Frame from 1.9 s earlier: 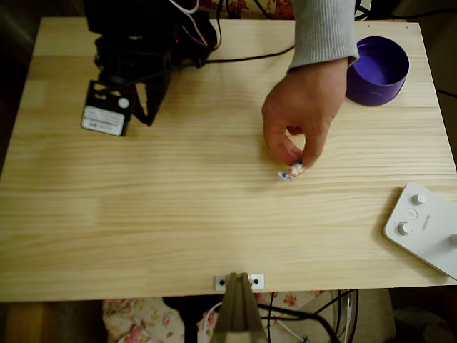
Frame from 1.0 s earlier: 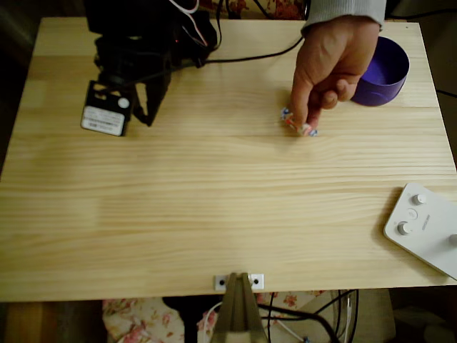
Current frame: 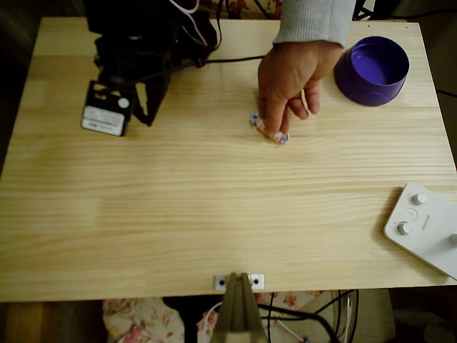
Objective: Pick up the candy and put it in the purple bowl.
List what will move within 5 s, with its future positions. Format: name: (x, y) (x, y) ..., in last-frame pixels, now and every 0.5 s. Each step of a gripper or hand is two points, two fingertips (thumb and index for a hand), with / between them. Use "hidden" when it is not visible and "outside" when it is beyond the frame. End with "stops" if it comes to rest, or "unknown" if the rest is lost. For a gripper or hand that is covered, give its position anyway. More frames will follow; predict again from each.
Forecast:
wrapped candy: (269, 129) (270, 136) (264, 137) (265, 134) (266, 133) (263, 136) (263, 137) (264, 135) stops
human hand: (271, 133)/(268, 123) (288, 126)/(280, 119) (270, 136)/(264, 150) (270, 132)/(265, 146) (270, 131)/(263, 145) (298, 100)/(288, 115) (295, 100)/(285, 114) (265, 127)/(258, 140) outside (379, 18)/(353, 26) (293, 109)/(281, 121)

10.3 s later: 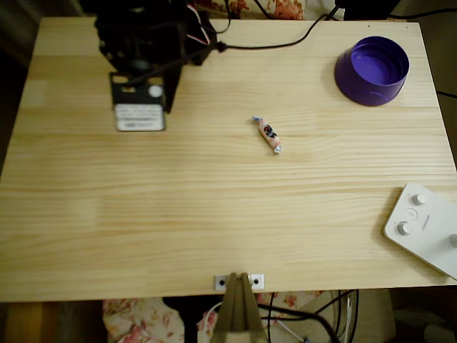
wrapped candy: (268, 134) (268, 134) (268, 134) (268, 134) (268, 134) (268, 134) (268, 134) (268, 134) (271, 134) (274, 134) (293, 118)
gripper: (166, 115)/(165, 115) (221, 100)/(220, 100) (249, 88)/(248, 88) (275, 90)/(274, 90) (288, 105)/(279, 108) (287, 116)/(266, 124) (284, 129)/(263, 137) (279, 131)/(259, 139) (275, 132)/(261, 137) (277, 133)/(270, 136) (289, 124)/(281, 128)

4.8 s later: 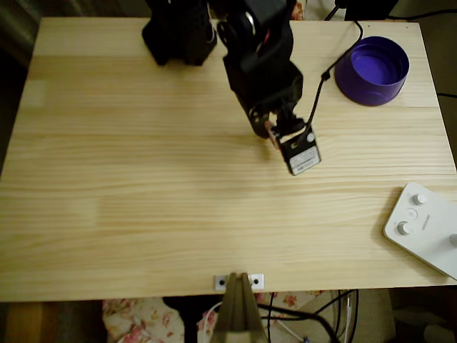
wrapped candy: (273, 134) (323, 92) (373, 50) (392, 46) (379, 70) stops
gripper: (276, 136)/(269, 138) (321, 87)/(314, 94) (378, 40)/(373, 49) (411, 27)/(407, 36) (408, 28)/(397, 52) (403, 45)/(393, 63) (314, 100)/(313, 100) (178, 140)/(177, 140) (155, 133)/(155, 133) stops

